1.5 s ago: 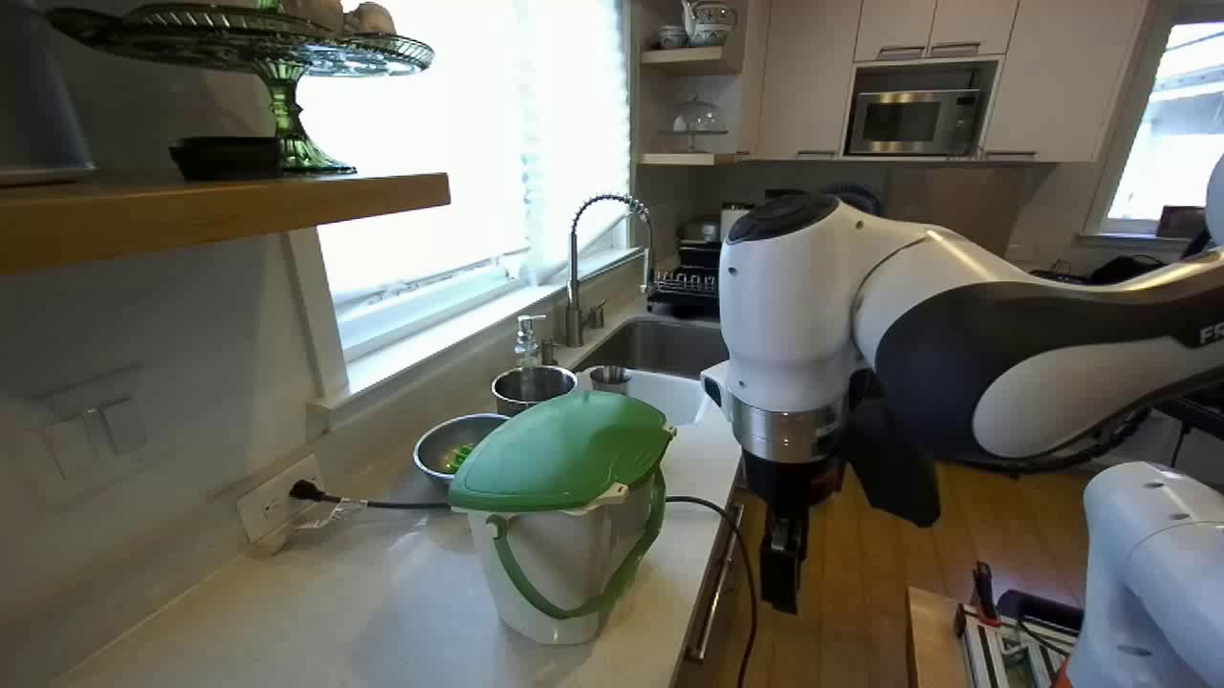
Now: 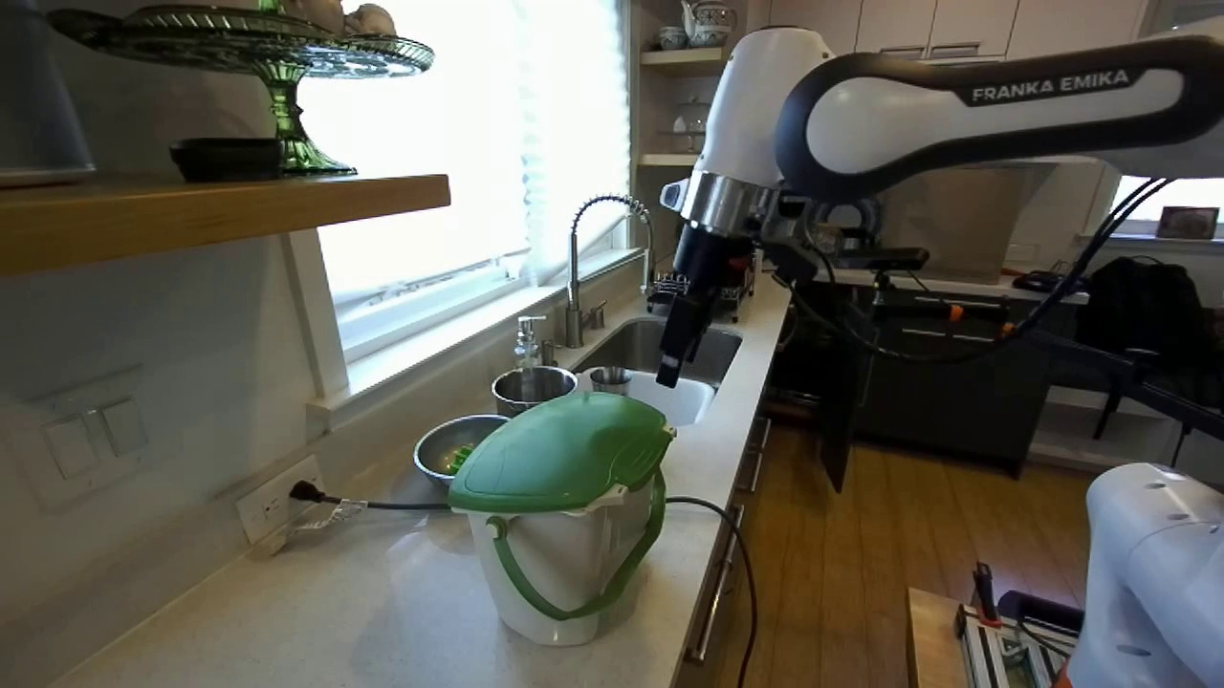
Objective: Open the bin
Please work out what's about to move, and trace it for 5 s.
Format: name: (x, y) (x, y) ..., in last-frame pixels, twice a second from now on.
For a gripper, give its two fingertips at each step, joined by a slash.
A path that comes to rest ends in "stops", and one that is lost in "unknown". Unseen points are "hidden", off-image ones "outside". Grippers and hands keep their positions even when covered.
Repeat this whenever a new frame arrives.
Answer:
green bin lid: (562, 451) (562, 451) (562, 451) (562, 451) (562, 451) (562, 451) (562, 451) (562, 451) (561, 449) (553, 438) (553, 422)
gripper: (685, 360)/(667, 384) (680, 353)/(664, 369) (672, 355)/(652, 362) (653, 384)/(627, 375) (632, 390)/(604, 374) (619, 398)/(590, 376) (606, 405)/(576, 380) (600, 403)/(571, 374) (596, 400)/(567, 366) (593, 383)/(567, 344) (597, 351)/(577, 301)

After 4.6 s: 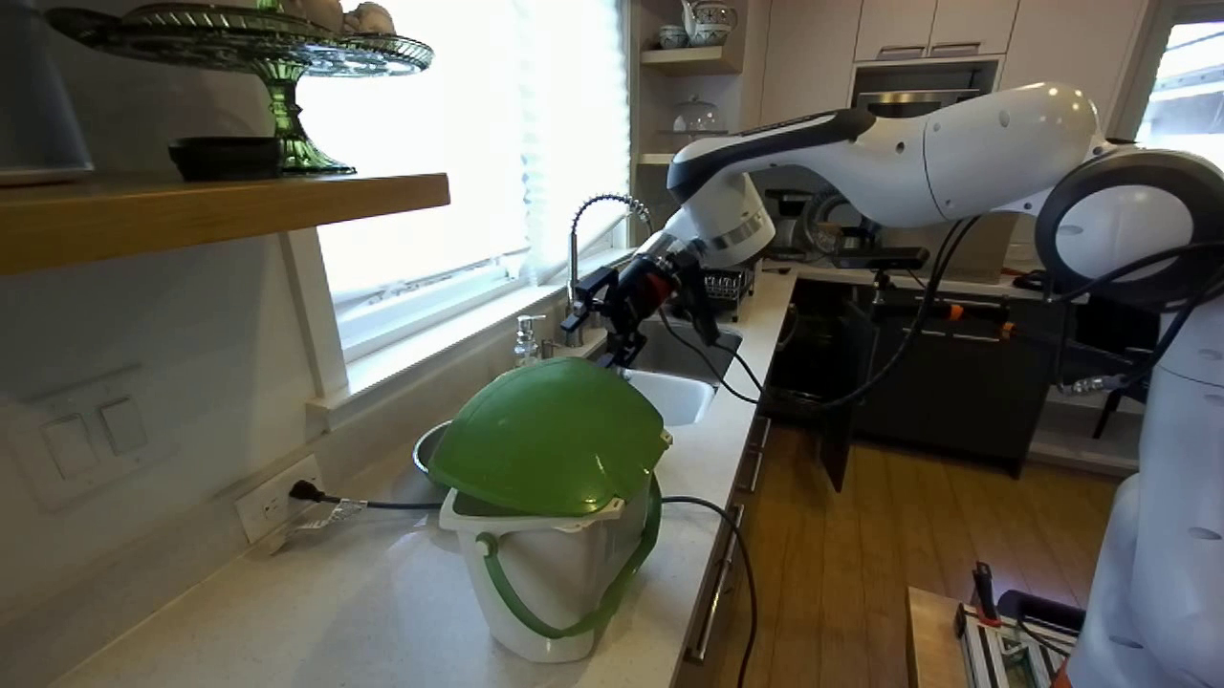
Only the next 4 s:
green bin lid: (551, 436) (554, 418) (564, 412) (577, 409) (587, 408) stops
gripper: (593, 378)/(568, 337) (601, 347)/(583, 296) (622, 346)/(613, 288) (633, 330)/(635, 265) (640, 321)/(651, 251) (662, 319)/(679, 250) (659, 311)/(676, 256) (643, 266)/(655, 231) (663, 207)/(660, 189)

